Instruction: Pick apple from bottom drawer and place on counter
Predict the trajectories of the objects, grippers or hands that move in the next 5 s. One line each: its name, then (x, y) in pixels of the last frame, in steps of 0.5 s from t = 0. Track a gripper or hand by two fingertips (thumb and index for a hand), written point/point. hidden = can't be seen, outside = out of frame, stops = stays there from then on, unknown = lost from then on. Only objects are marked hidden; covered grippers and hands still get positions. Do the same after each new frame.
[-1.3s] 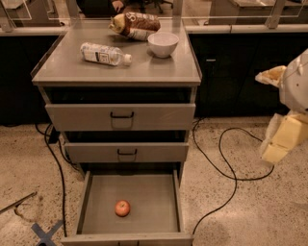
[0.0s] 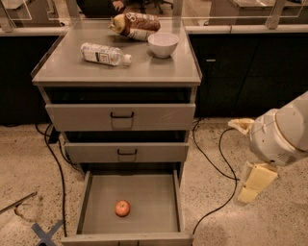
robot gripper: (229, 123)/(240, 203) (220, 134)/(230, 211) (212, 144)/(219, 219) (205, 154)/(209, 226) (196, 166)/(197, 232) (188, 179)/(187, 240) (186, 185)/(186, 244) (184, 194)/(186, 244) (174, 206)/(177, 244) (166, 212)/(168, 244) (163, 210)/(166, 244)
person's hand: (115, 7)/(118, 11) (116, 7)/(118, 11) (116, 7)/(118, 11) (116, 7)/(119, 12) (116, 7)/(119, 12) (119, 6)/(121, 12) (120, 8)/(120, 13) (125, 10)/(123, 14) (123, 8)/(124, 12) (114, 6)/(117, 11) (115, 6)/(118, 11)

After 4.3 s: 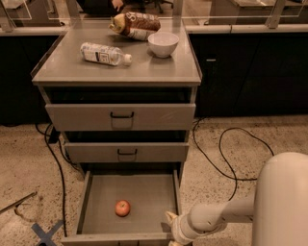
robot gripper: (166, 212)/(168, 244) (164, 211)/(167, 244) (157, 206)/(161, 244) (147, 200)/(152, 244) (137, 194)/(142, 238) (128, 192)/(135, 234) (126, 192)/(133, 232) (123, 190)/(131, 229) (120, 188)/(128, 226) (116, 188)/(126, 225) (115, 189)/(123, 222)

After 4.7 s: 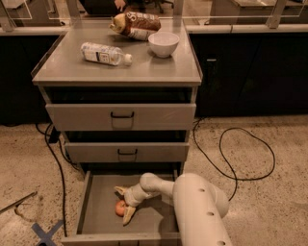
red apple: (122, 208) (122, 208) (122, 206) (121, 205) (121, 204) (122, 204) (131, 204) (139, 203) stops
robot gripper: (115, 187)/(125, 224) (114, 190)/(122, 222) (114, 195)/(120, 217) (114, 198)/(117, 214) (113, 199)/(117, 214) (114, 199)/(117, 213) (116, 202)/(118, 210) (117, 203)/(118, 205) (116, 201)/(117, 204) (116, 201)/(117, 204) (115, 196)/(119, 209)

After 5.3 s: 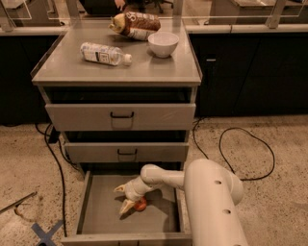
robot gripper: (114, 191)/(121, 213) (115, 184)/(125, 219) (118, 183)/(128, 222) (125, 184)/(135, 224) (130, 186)/(140, 227) (135, 191)/(145, 231) (134, 192)/(145, 232) (133, 192)/(144, 231) (134, 191)/(144, 231) (135, 191)/(144, 230) (135, 188)/(144, 226)

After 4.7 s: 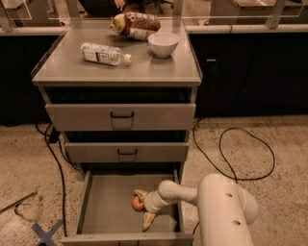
red apple: (139, 203) (139, 203) (139, 203) (139, 202) (139, 202) (138, 202) (137, 199) (135, 196) (133, 190) (131, 185) (126, 186)
robot gripper: (135, 191)/(144, 230) (134, 186)/(144, 223) (134, 189)/(141, 217) (133, 193)/(138, 212) (133, 194)/(138, 211) (133, 193)/(137, 211) (131, 191)/(136, 209) (129, 186)/(135, 205) (127, 182)/(133, 200) (124, 177)/(131, 195) (119, 177)/(126, 196)

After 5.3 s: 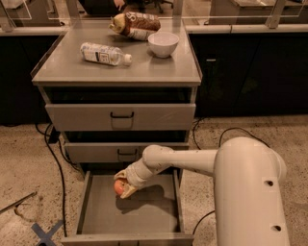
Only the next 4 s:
red apple: (122, 187) (121, 185) (119, 179) (118, 174) (117, 173) (112, 166) (105, 151) (108, 211) (106, 221)
robot gripper: (115, 178)/(122, 197) (114, 176)/(121, 196) (111, 170)/(120, 190) (109, 165)/(118, 185) (109, 164)/(117, 184) (104, 158)/(113, 177) (96, 144)/(107, 163) (93, 142)/(96, 146) (93, 142)/(96, 146)

